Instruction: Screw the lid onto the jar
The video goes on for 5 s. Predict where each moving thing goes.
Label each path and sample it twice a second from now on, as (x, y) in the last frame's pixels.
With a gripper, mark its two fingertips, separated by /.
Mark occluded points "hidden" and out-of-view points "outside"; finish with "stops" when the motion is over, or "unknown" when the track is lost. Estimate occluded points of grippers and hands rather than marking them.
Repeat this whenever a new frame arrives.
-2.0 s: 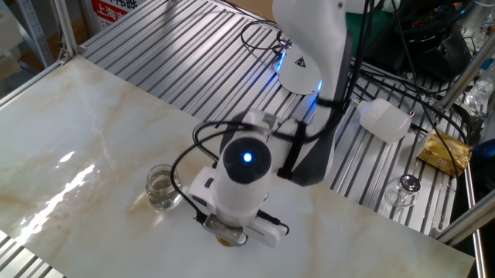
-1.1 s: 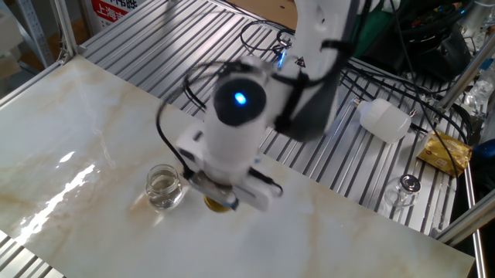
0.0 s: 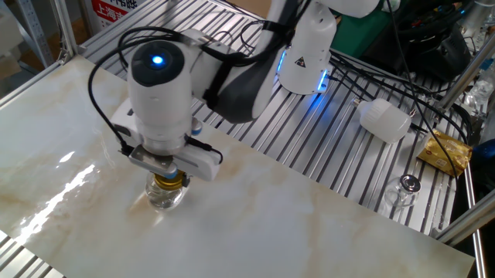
gold jar lid: (169, 178) (166, 178) (163, 176) (147, 169) (155, 176) (159, 178) stops
gripper: (162, 172)/(188, 184) (153, 172)/(180, 183) (151, 169)/(176, 181) (136, 163)/(161, 174) (142, 169)/(168, 180) (148, 171)/(173, 182) (144, 171)/(169, 182) (145, 173)/(170, 184) stops

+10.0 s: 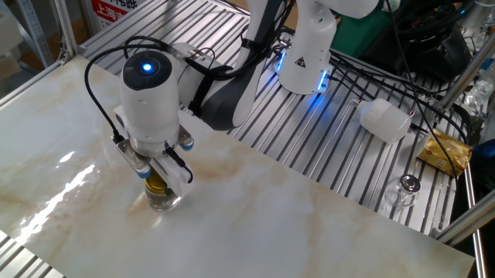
gripper: (151, 172)/(168, 191) (152, 171)/(166, 192) (153, 171)/(166, 192) (153, 171)/(166, 192) (152, 171)/(166, 192) (152, 171)/(166, 192) (152, 171)/(166, 192) (148, 169)/(169, 195) (145, 173)/(173, 194) (142, 177)/(174, 194) (137, 177)/(168, 193)

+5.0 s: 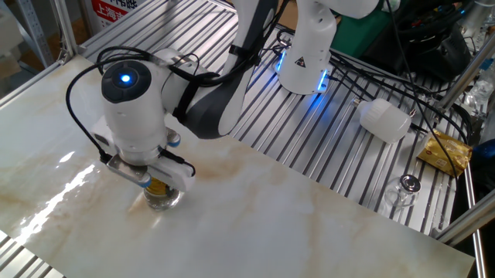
gripper: (137, 177)/(168, 193) (143, 177)/(175, 194) (143, 177)/(174, 193) (142, 175)/(173, 191) (143, 175)/(174, 191) (145, 175)/(176, 191) (145, 175)/(176, 191) (145, 175)/(176, 191) (148, 177)/(172, 189) stops

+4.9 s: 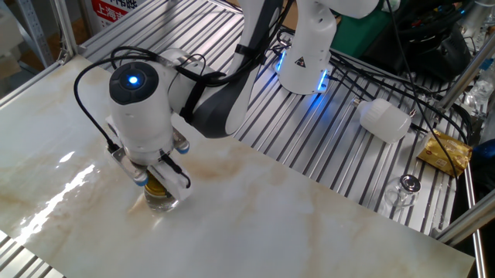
gripper: (150, 174)/(168, 193) (151, 173)/(166, 194) (152, 173)/(165, 195) (151, 173)/(165, 195) (151, 173)/(165, 195) (151, 173)/(165, 195) (149, 171)/(168, 198) (146, 174)/(172, 197) (144, 178)/(174, 197) (141, 182)/(175, 196) (129, 184)/(165, 197)

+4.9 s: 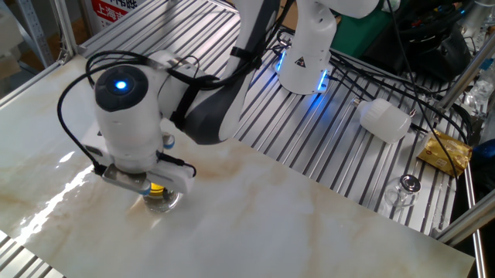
gripper: (129, 183)/(165, 196) (132, 187)/(167, 199) (133, 185)/(168, 197) (134, 177)/(169, 190) (134, 167)/(169, 180) (137, 165)/(172, 179) (134, 165)/(168, 179) (134, 166)/(168, 180) (135, 167)/(169, 181) stops

